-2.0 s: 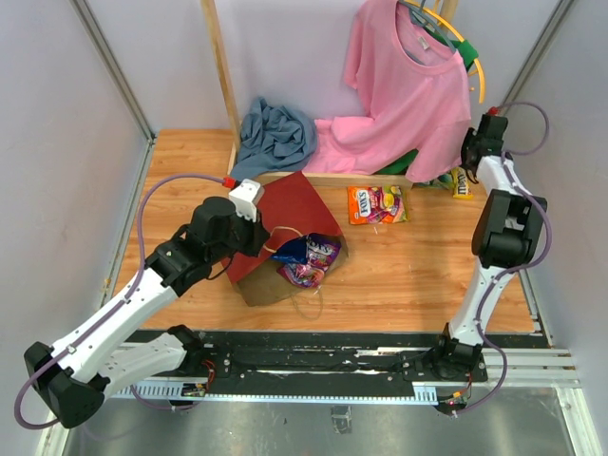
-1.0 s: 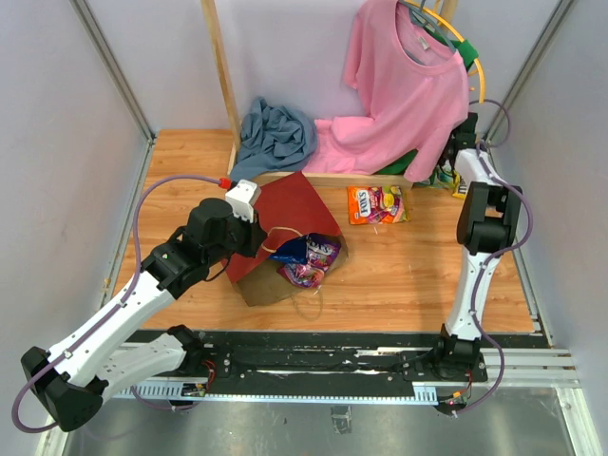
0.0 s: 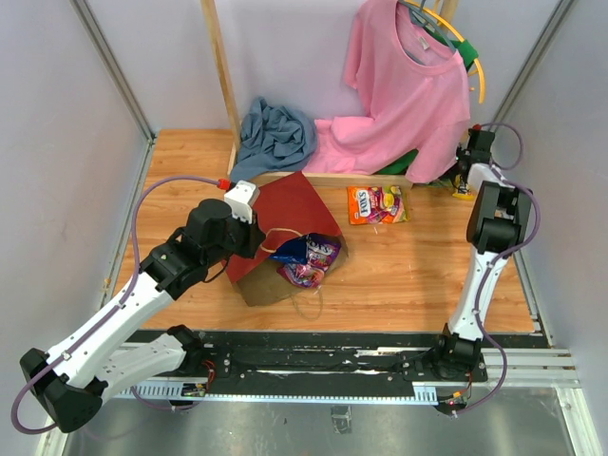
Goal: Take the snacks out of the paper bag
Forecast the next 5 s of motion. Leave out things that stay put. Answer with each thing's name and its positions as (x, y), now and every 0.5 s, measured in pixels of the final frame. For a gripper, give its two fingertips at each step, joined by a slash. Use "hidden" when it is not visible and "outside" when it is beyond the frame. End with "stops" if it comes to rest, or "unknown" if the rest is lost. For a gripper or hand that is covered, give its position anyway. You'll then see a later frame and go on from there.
purple candy bag: (310, 261) (310, 261) (310, 261) (310, 261) (310, 261) (309, 262) (304, 265) (302, 267) (301, 274) (331, 270) (389, 247)
robot's right gripper: (426, 166)/(426, 166) (439, 185)/(439, 186) (394, 232)/(410, 236) (318, 277)/(339, 272) (295, 272)/(313, 268) (305, 272)/(322, 270) (302, 276)/(319, 273) (304, 279)/(320, 276) (311, 275)/(311, 275) (318, 302)/(319, 302) (403, 240)/(403, 240)

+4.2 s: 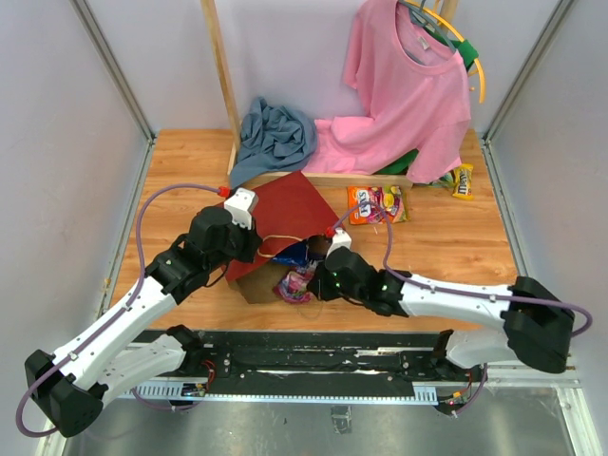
purple candy bag: (299, 282) (357, 260) (422, 239) (454, 220) (452, 226) (447, 231) (443, 225) (441, 216) (441, 217) (439, 208) (439, 200)
yellow M&M's packet: (463, 181) (463, 181) (463, 181) (463, 181) (463, 181) (463, 181) (463, 181) (463, 181) (463, 181) (469, 177) (475, 174)
robot's right gripper: (307, 286)/(308, 286) (355, 277)/(355, 277) (443, 225)/(443, 225) (458, 198)/(459, 198) (468, 231)/(468, 231) (468, 237)/(468, 237) (449, 230)/(449, 230) (440, 208)/(446, 235) (449, 219)/(455, 234) (447, 215)/(449, 221) (441, 206)/(445, 217)

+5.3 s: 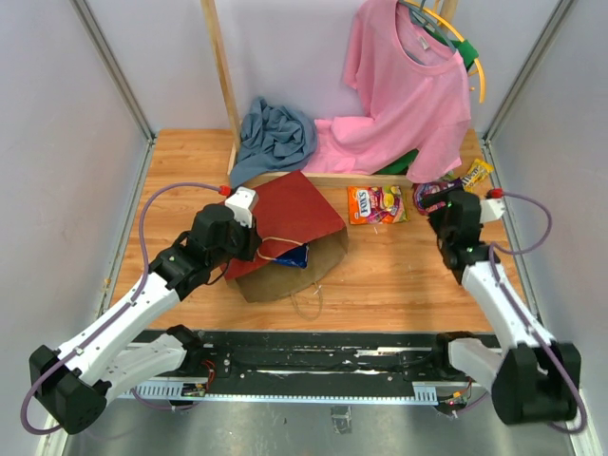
red paper bag: (282, 236) (280, 235) (274, 233) (262, 233) stops
blue Doritos bag: (284, 244) (283, 244) (278, 245) (268, 246) (268, 246) (268, 246) (268, 245) (267, 247) (267, 247) (263, 261) (290, 265)
robot's right gripper: (427, 196)/(440, 218) (333, 249)/(357, 255) (293, 250)/(314, 253) (297, 262)/(320, 266) (282, 282)/(308, 280) (266, 279)/(289, 280) (259, 274)/(279, 276) (267, 273)/(268, 273) (272, 268)/(273, 268) (271, 270)/(271, 270) (308, 263)/(309, 263)

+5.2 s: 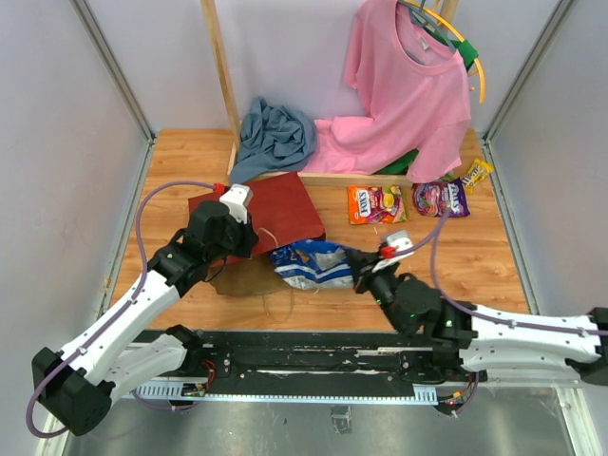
blue Doritos bag: (311, 264) (366, 261) (347, 256) (378, 237) (370, 210) (365, 195) (361, 189) (365, 206) (371, 219) stops
robot's right gripper: (347, 248)/(347, 248) (389, 232)/(389, 232) (366, 219)/(366, 219) (406, 215)/(406, 215) (393, 179)/(393, 179) (379, 155)/(379, 155) (371, 141)/(371, 141) (396, 214)/(430, 207) (370, 195)/(387, 194) (339, 209)/(357, 204) (363, 266)/(364, 266)

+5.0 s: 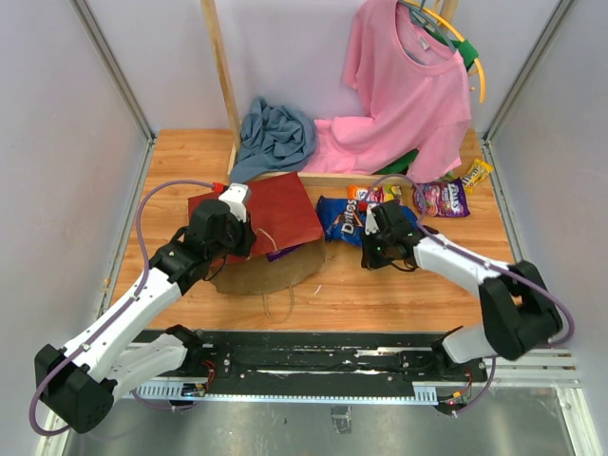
blue Doritos bag: (369, 221) (369, 224) (369, 228) (369, 234) (370, 235) (373, 238) (397, 250) (421, 253) (432, 239) stops
robot's right gripper: (363, 264)/(363, 264) (349, 211)/(355, 209) (345, 242)/(351, 241) (358, 269)/(367, 268) (341, 205)/(369, 199) (350, 242)/(377, 236) (379, 251)/(408, 252) (405, 247)/(433, 257) (409, 232)/(436, 236) (415, 216)/(445, 211) (413, 201)/(413, 201)

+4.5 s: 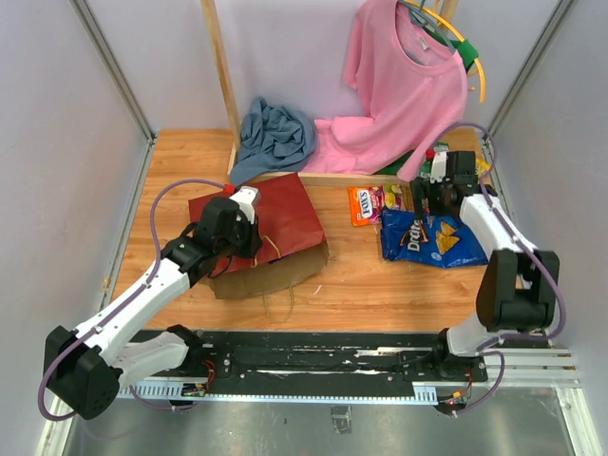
robot's right gripper: (416, 213)/(445, 208) (411, 204)/(412, 204) (397, 233)/(397, 233) (387, 207)/(392, 207) (358, 246)/(377, 241) (367, 251)/(381, 245) (379, 251)/(380, 251) (371, 258)/(389, 252) (357, 248)/(388, 241) (335, 250)/(362, 246) (305, 264)/(330, 257)

